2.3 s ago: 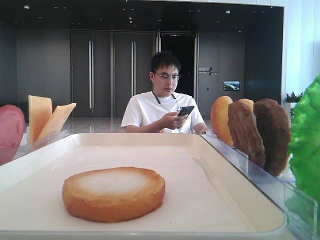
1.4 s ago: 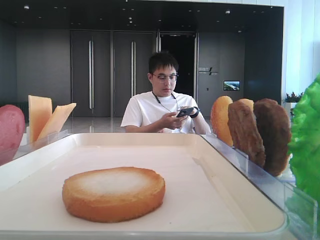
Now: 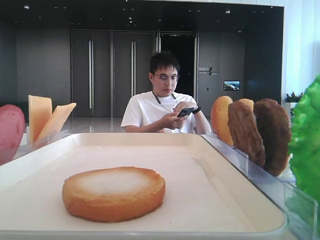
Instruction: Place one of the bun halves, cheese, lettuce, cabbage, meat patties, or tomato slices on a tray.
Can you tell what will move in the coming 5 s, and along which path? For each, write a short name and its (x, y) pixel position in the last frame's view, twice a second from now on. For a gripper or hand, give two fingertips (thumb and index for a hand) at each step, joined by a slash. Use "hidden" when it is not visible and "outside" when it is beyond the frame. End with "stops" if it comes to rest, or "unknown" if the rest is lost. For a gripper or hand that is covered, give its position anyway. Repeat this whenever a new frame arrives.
green lettuce leaf: (319, 143) (319, 143) (319, 143) (319, 143) (319, 143) (319, 143) (319, 143) (319, 143) (319, 143) (319, 143) (310, 122)
human hand on the right: (177, 107)/(174, 110) (179, 107)/(175, 110) (179, 107)/(175, 110) (179, 107)/(175, 110) (179, 107)/(175, 110) (181, 107)/(178, 109) (183, 107)/(179, 109) (178, 107)/(174, 108) (189, 105)/(185, 104) (195, 106)/(192, 103) (196, 106)/(193, 104)
robot's right gripper: outside outside outside outside outside outside outside (312, 67)/outside (314, 78)/outside (319, 78)/outside outside

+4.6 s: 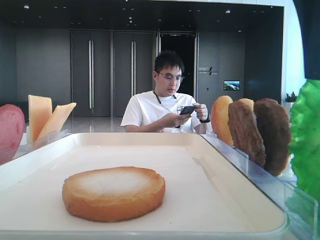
green lettuce leaf: (319, 143) (306, 115) (293, 87) (281, 66) (250, 51) (202, 31) (148, 24) (112, 43) (77, 82) (68, 116) (61, 119)
robot's right gripper: outside outside (308, 28)/(312, 29) outside outside outside outside outside (99, 27)/(101, 31) (82, 61)/(85, 65) (89, 70)/(92, 74)

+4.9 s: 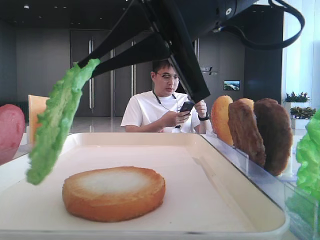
green lettuce leaf: (60, 121) (65, 113) (65, 122) (65, 131) (67, 139) (74, 143) (81, 147) (88, 150) (98, 153) (106, 159) (111, 169)
human hand on the right: (197, 103)/(194, 101) (192, 105)/(189, 108) stops
robot's right gripper: (83, 70)/(85, 74) (92, 65)/(94, 69) (85, 65)/(87, 68) (80, 72)/(82, 75) (86, 90)/(88, 93) (101, 92)/(103, 95) (102, 94)/(104, 97) (114, 97)/(116, 100) (126, 105)/(128, 108) (127, 107)/(135, 117) (123, 90)/(151, 124)

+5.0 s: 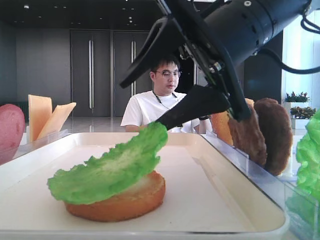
green lettuce leaf: (111, 169) (115, 176) (118, 181) stops
robot's right gripper: (123, 90)/(151, 124) (158, 59)/(187, 87) (219, 20)/(248, 40) (275, 6)/(306, 12) outside outside outside outside outside outside outside

